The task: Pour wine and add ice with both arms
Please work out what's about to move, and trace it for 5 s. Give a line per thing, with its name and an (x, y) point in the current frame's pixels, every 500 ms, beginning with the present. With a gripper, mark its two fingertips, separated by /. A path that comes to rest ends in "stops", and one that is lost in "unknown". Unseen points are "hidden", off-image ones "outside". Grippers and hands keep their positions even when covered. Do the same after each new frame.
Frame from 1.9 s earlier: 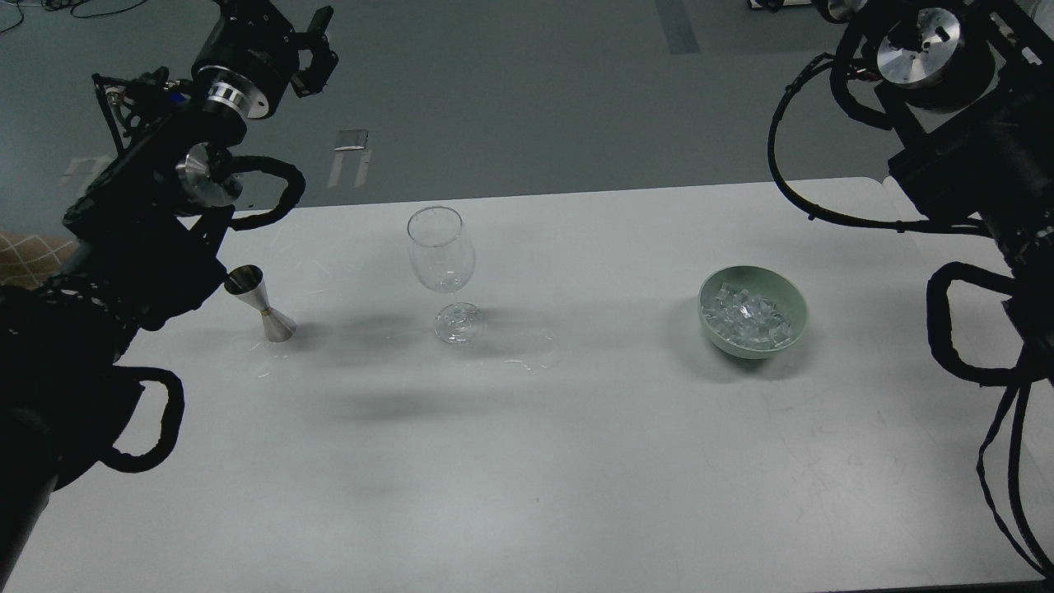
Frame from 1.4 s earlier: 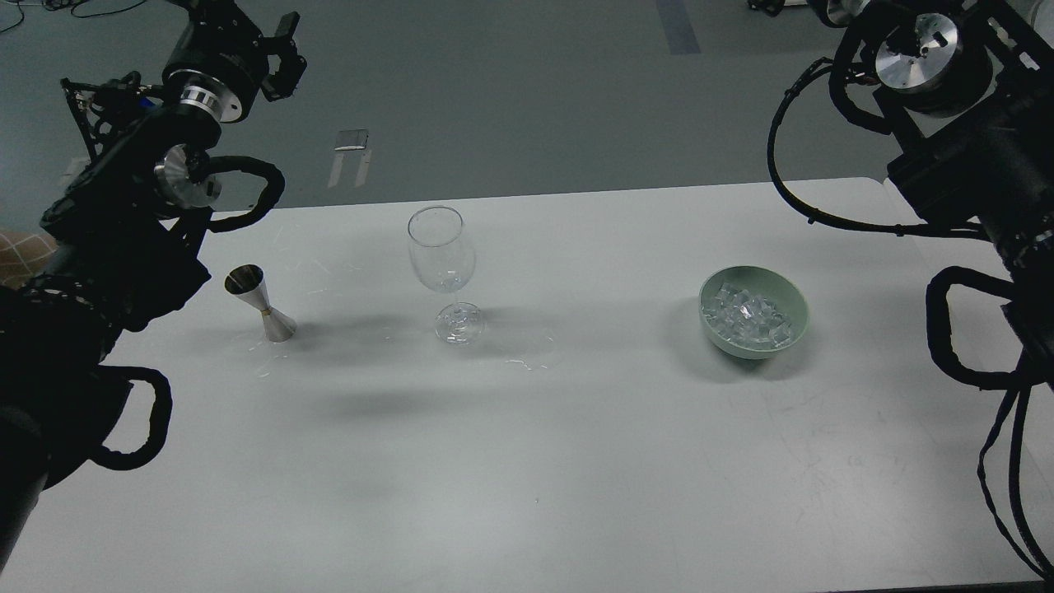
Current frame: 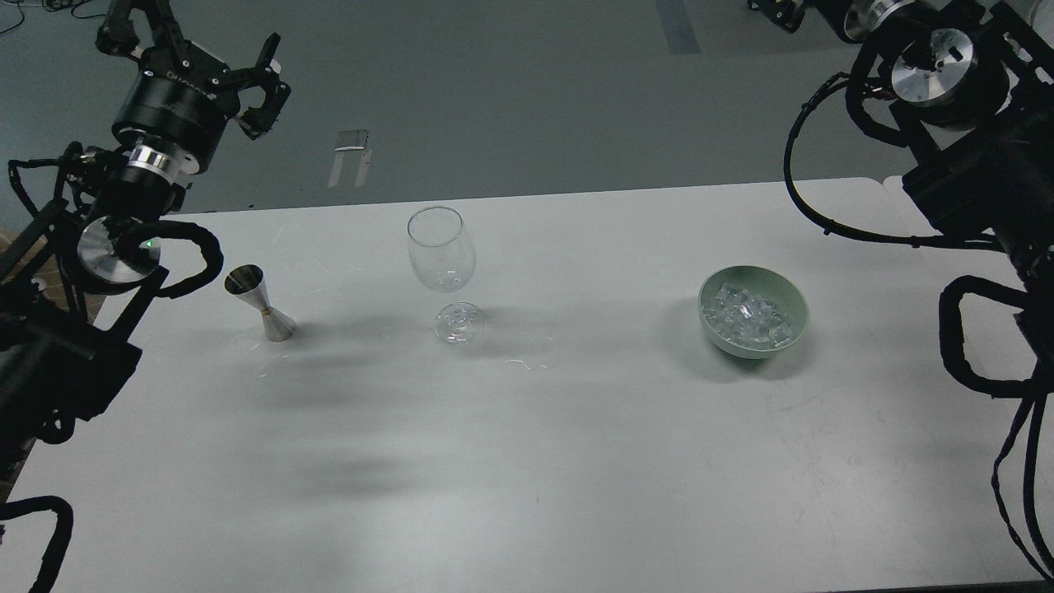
steel jigger: (262, 303) (262, 303) (262, 303) (262, 303) (262, 303) (262, 303) (264, 302) (265, 301) (263, 300) (261, 294) (258, 264)
robot's left gripper: outside/(273, 33) (119, 145)/(208, 192) (156, 311)/(230, 330) (193, 344)/(240, 352) (235, 316)/(264, 321) (234, 312)/(270, 317) (234, 309)/(274, 314) (250, 299)/(286, 303) (251, 286)/(282, 289) (257, 284)/(277, 286) (256, 260)/(274, 261)

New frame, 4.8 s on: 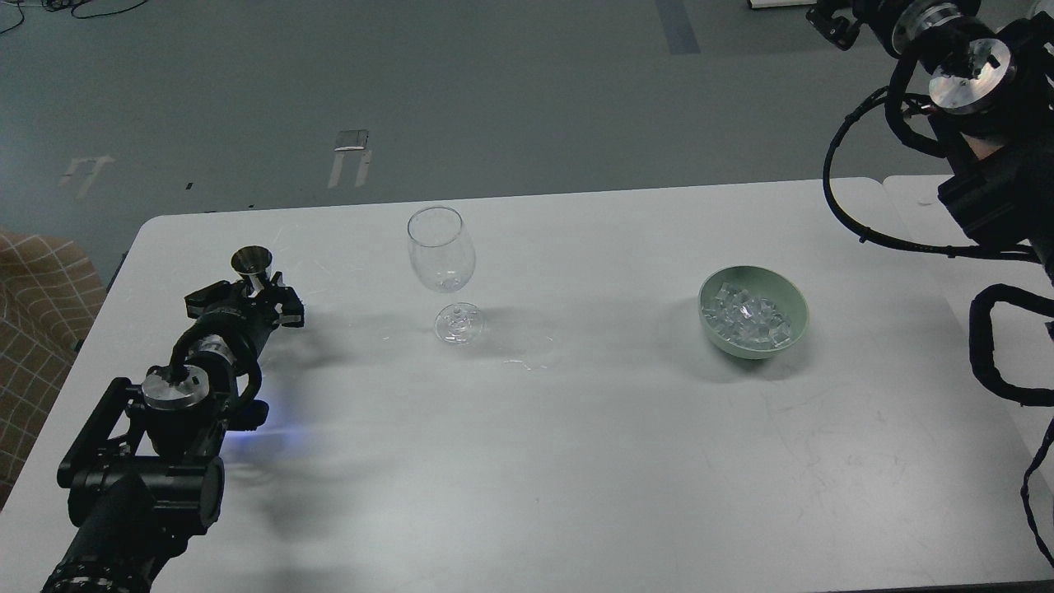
steel jigger: (260, 285) (254, 229) (227, 166) (246, 133) (326, 165) (345, 182) (355, 194) (363, 194) (375, 191) stops
robot's left gripper: (257, 276)/(276, 277) (252, 223)/(269, 225) (230, 162)/(234, 163) (257, 120)/(257, 120) (335, 154)/(335, 154) (360, 172)/(360, 172) (370, 183)/(370, 183) (365, 175)/(365, 175) (388, 173)/(388, 173) (384, 177)/(384, 177) (378, 170)/(378, 170)

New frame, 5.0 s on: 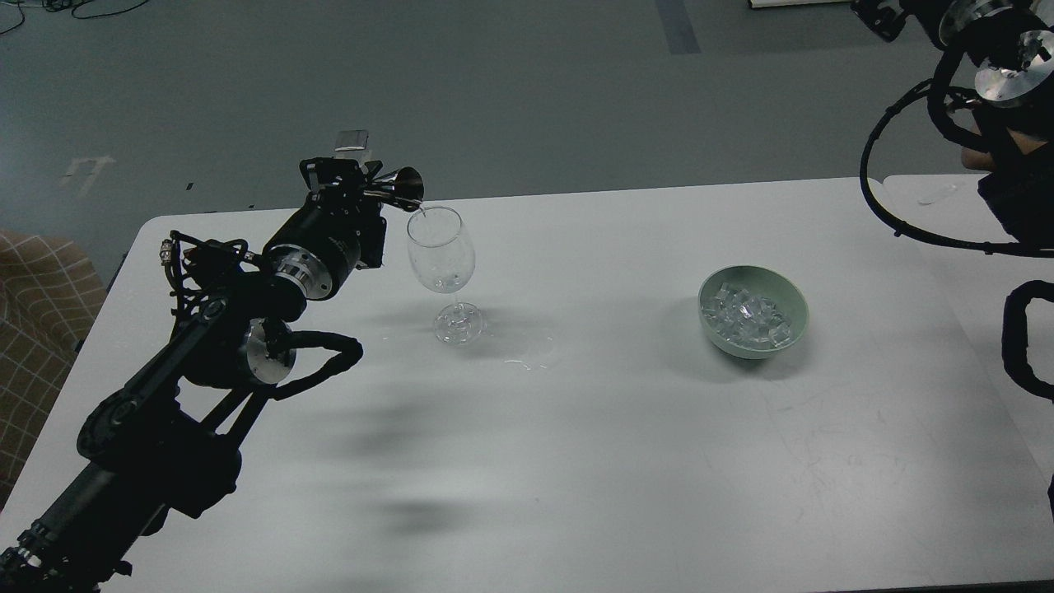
steel jigger: (369, 189) (372, 171) (362, 139) (343, 120) (251, 102) (201, 199) (221, 262) (233, 284) (241, 290) stops
robot's left gripper: (379, 173)/(379, 173) (380, 150)/(380, 150) (375, 115)/(375, 115) (376, 95)/(376, 95) (256, 77)/(256, 77) (205, 174)/(205, 174) (226, 256)/(238, 259) (222, 264)/(251, 269) (226, 261)/(267, 268) (207, 258)/(269, 268) (195, 246)/(264, 257)

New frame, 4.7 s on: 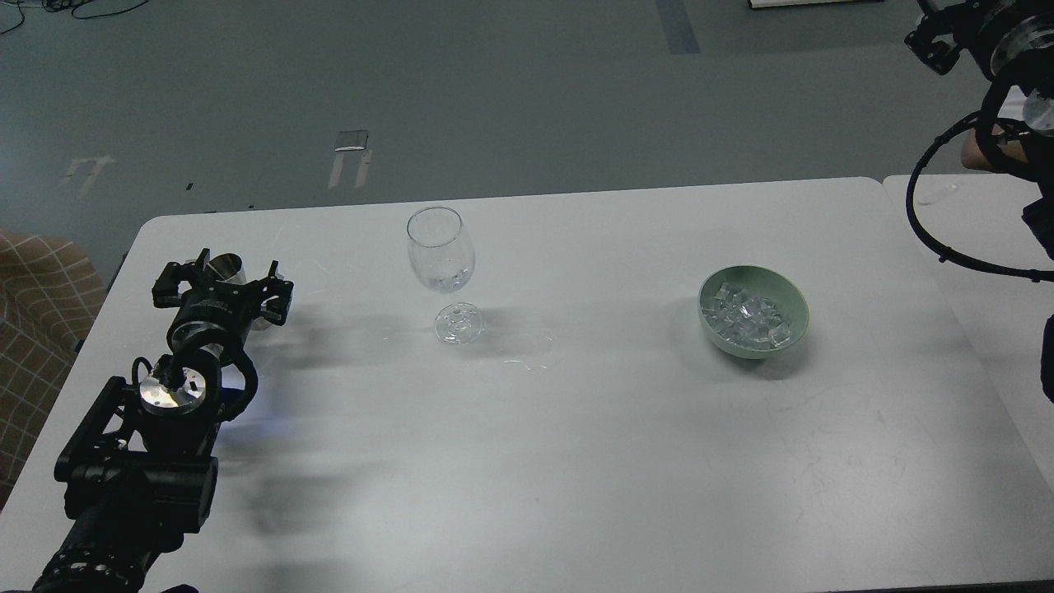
robot's left gripper: (206, 254)/(273, 265) (174, 227)/(246, 240) (115, 114)/(206, 138) (112, 44)/(206, 88) (107, 14)/(196, 75) (102, 6)/(192, 70) (107, 10)/(196, 73) (141, 30)/(225, 90) (146, 38)/(229, 96) (139, 35)/(224, 93) (139, 47)/(223, 103)
robot's right gripper: outside outside outside outside outside/(831, 22) (784, 48)/(839, 65) (762, 223)/(800, 210) (754, 285)/(794, 273) (756, 294)/(795, 280) (740, 305)/(778, 291) (742, 311)/(779, 299)

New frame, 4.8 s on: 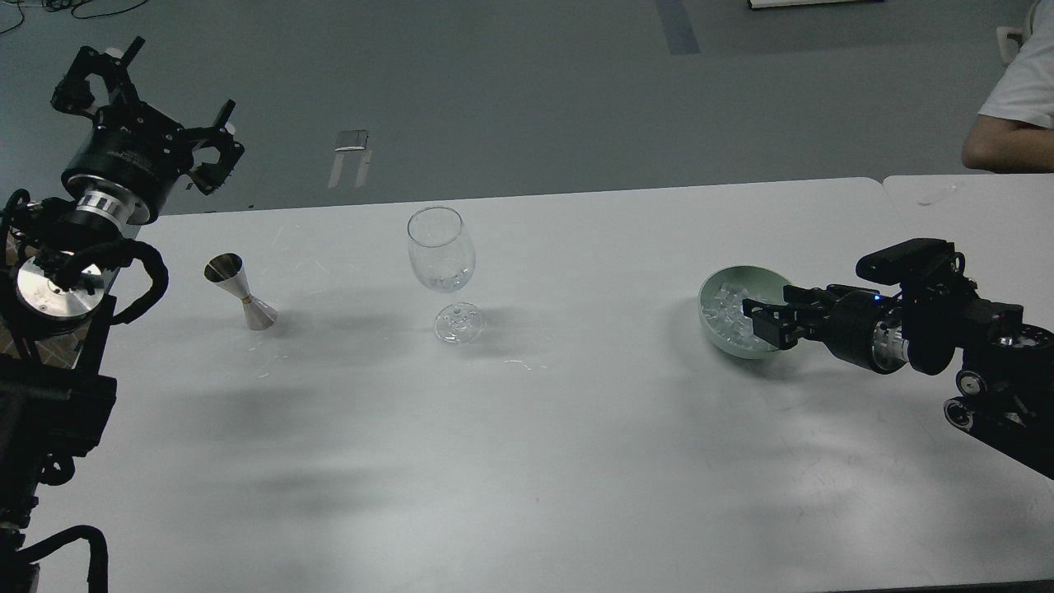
robot's left gripper: (140, 45)/(224, 101) (132, 44)/(217, 100) (132, 52)/(217, 107) (129, 50)/(215, 105) (123, 49)/(210, 104) (107, 43)/(196, 98) (98, 38)/(188, 95) (64, 29)/(158, 88) (53, 22)/(149, 82) stops
robot's right gripper: (746, 312)/(782, 300) (732, 306)/(761, 297) (737, 308)/(762, 300) (739, 311)/(760, 305) (750, 309)/(750, 309) (766, 251)/(766, 251) (667, 139)/(667, 139) (483, 122)/(483, 122) (448, 172)/(448, 172) (444, 165)/(444, 165) (427, 172)/(427, 172)

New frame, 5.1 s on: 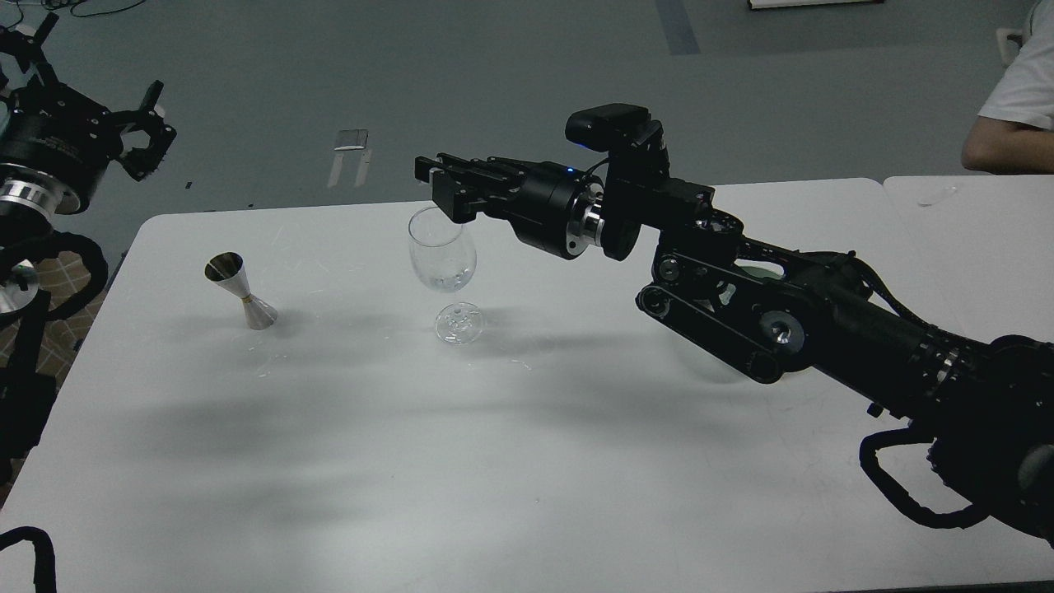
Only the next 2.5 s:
robot's left gripper: (54, 22)/(150, 82) (52, 21)/(148, 81) (49, 18)/(147, 78) (66, 29)/(159, 89) (75, 25)/(169, 81) (125, 49)/(209, 103)
robot's right gripper: (428, 172)/(428, 172) (414, 180)/(459, 168) (413, 135)/(474, 126) outside outside outside/(872, 7)

